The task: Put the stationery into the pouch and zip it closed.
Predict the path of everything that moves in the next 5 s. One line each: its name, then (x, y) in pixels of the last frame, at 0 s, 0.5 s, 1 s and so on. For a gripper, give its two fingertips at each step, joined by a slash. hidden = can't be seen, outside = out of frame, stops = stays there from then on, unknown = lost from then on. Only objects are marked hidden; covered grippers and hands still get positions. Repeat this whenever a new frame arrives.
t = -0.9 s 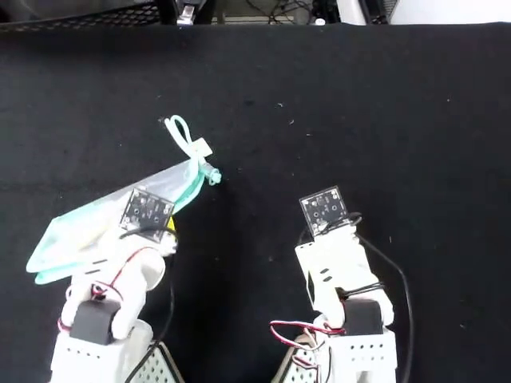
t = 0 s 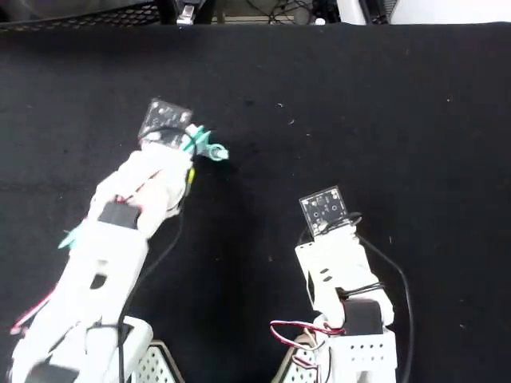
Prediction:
translucent teal zipper pouch: (136, 202) (159, 221) (169, 237) (174, 247) (174, 248) (177, 252) (180, 255) (175, 246) (163, 225) (152, 204) (144, 189)
left gripper: (192, 168)/(183, 165) (223, 188)/(208, 186) (235, 172)/(189, 182) (202, 174)/(144, 195) (133, 213)/(101, 227) (147, 227)/(129, 235) (183, 207)/(159, 225) (180, 215)/(164, 220) (172, 208)/(159, 210) (164, 201)/(154, 200) (147, 208)/(138, 206)
right gripper: (328, 235)/(319, 237) (328, 235)/(319, 237) (328, 235)/(319, 237) (328, 235)/(319, 237) (328, 235)/(319, 237) (330, 234)/(321, 236) (339, 232)/(330, 234) (348, 231)/(339, 231) stops

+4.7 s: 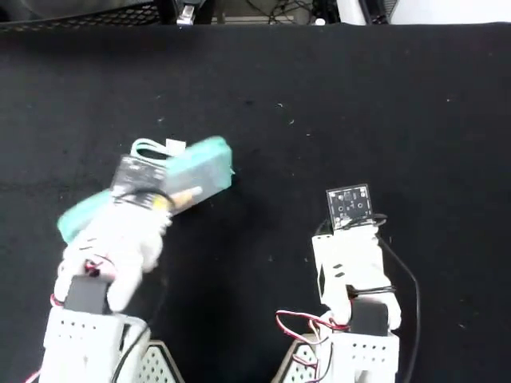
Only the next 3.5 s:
translucent teal zipper pouch: (147, 195) (142, 184) (137, 172) stops
left gripper: (161, 199)/(152, 196) (138, 215)/(129, 213) (115, 231)/(105, 229) (111, 240)/(102, 241) (114, 245)/(105, 247) (121, 246)/(112, 246) (121, 242)/(112, 241) (121, 242)/(112, 241)
right gripper: (348, 231)/(339, 231) (346, 231)/(337, 232) (344, 231)/(335, 232) (337, 235)/(328, 238) (337, 242)/(329, 244) (346, 243)/(337, 243) stops

